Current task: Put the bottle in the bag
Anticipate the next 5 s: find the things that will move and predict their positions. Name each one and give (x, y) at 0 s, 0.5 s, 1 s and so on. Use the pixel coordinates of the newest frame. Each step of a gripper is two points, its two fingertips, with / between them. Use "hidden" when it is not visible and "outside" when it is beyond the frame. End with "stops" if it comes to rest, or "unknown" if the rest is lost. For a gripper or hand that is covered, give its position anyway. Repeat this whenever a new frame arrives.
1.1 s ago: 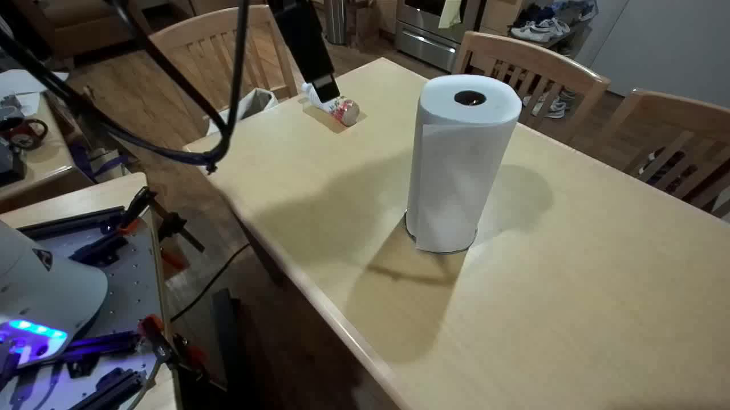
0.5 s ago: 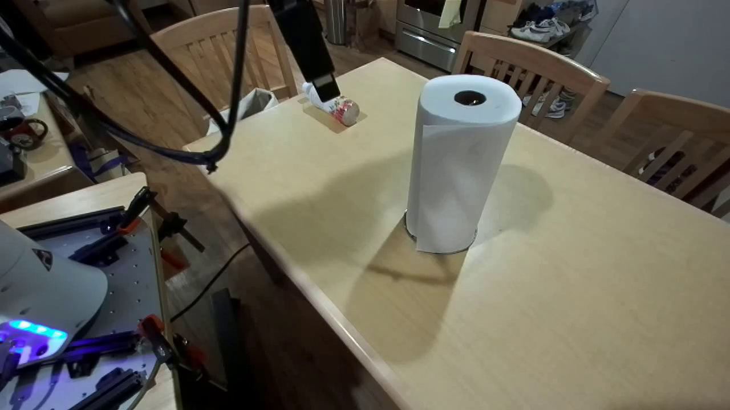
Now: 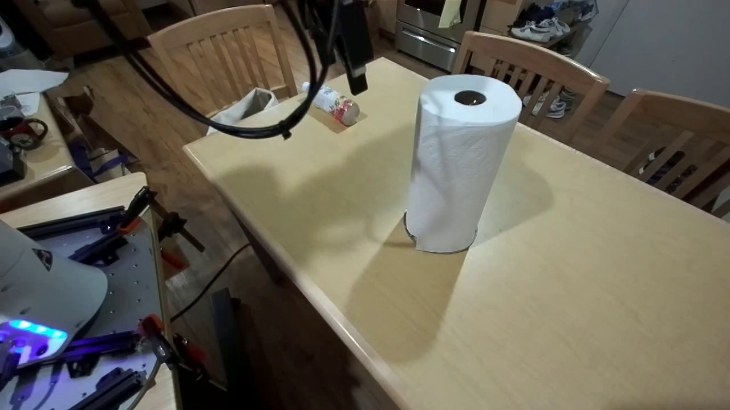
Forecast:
plastic bottle with white cap: (332, 104) (332, 104) (332, 104) (332, 104) (332, 104) (332, 104) (332, 104) (332, 104) (332, 104) (329, 101) (315, 89)
gripper: (358, 91)/(331, 66) (355, 91)/(323, 83) (343, 95)/(310, 90) (347, 91)/(311, 87) (347, 74)/(311, 75) (351, 69)/(315, 72) (350, 82)/(318, 88) (349, 86)/(322, 95) (341, 93)/(322, 104) (336, 97)/(324, 105) (321, 74)/(315, 82)

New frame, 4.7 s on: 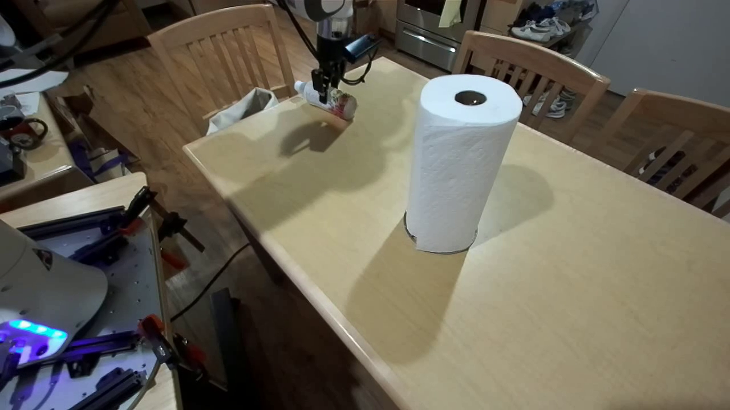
plastic bottle with white cap: (327, 100) (309, 84) (291, 68) (272, 56) (250, 56) (235, 60) (223, 64) (217, 72) (219, 82) (225, 95) (231, 107)
gripper: (333, 94)/(323, 102) (311, 63)/(306, 71) (306, 61)/(303, 69) (272, 56)/(270, 65) (256, 54)/(255, 63) (245, 59)/(244, 69) (221, 60)/(219, 70) (217, 72)/(215, 81) (220, 77)/(217, 89) (225, 72)/(219, 90) (234, 68)/(229, 84)

